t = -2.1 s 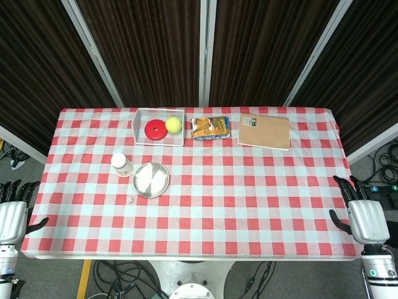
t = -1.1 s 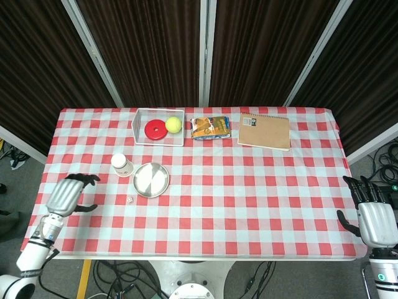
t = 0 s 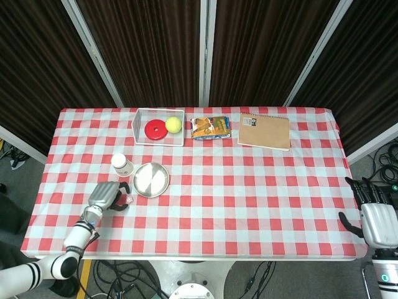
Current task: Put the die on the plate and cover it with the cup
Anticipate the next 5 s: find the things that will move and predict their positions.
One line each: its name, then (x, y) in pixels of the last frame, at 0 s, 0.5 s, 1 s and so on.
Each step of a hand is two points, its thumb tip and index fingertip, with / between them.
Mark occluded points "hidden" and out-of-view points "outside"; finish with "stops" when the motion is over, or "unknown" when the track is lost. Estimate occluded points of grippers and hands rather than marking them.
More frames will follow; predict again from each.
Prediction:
small white die: (129, 200) (129, 199) (137, 188) (152, 181) (155, 179) (155, 179) (155, 179) (155, 179) (155, 179) hidden hidden
white paper cup: (123, 166) (123, 166) (123, 166) (123, 166) (123, 166) (123, 166) (123, 166) (124, 165) (142, 169) (155, 176) (150, 177)
left robot hand: (127, 205)/(129, 192) (130, 203)/(130, 195) (139, 193)/(140, 185) (149, 187)/(153, 169) (118, 182)/(118, 160) (112, 175)/(106, 151) (120, 171)/(116, 151) (125, 169)/(120, 153) (141, 174)/(138, 156) (155, 182)/(154, 164) (151, 182)/(150, 165)

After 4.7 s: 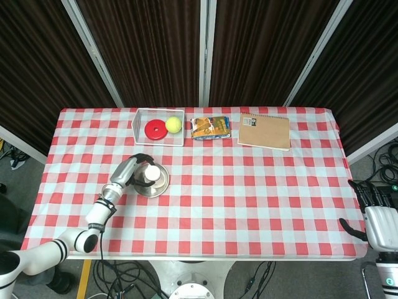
white paper cup: (154, 176) (148, 177) (146, 174) (147, 178) (148, 178) (147, 176) (143, 173) stops
left robot hand: (155, 182)/(154, 164) (148, 183)/(147, 165) (146, 179)/(144, 163) (150, 186)/(149, 169) (151, 186)/(149, 169) (149, 183)/(147, 166) (144, 178)/(141, 161) (143, 176)/(138, 160) (146, 181)/(142, 164) (146, 180)/(144, 164) (143, 177)/(140, 161)

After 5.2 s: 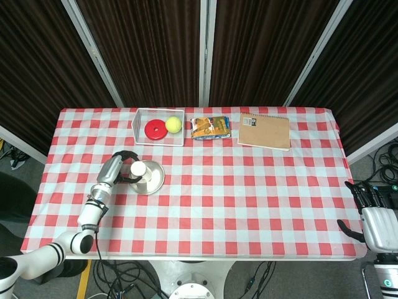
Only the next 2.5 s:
white paper cup: (141, 172) (145, 177) (144, 173) (126, 162) (123, 159) (123, 159)
left robot hand: (142, 177)/(139, 161) (148, 186)/(147, 168) (145, 179)/(142, 163) (126, 168)/(122, 151) (121, 161)/(116, 140) (86, 169)/(75, 136)
right robot hand: (338, 220)/(345, 182) (337, 219)/(343, 181) (338, 220)/(345, 182) (338, 220)/(345, 182) (339, 221)/(346, 183) (345, 221)/(354, 182)

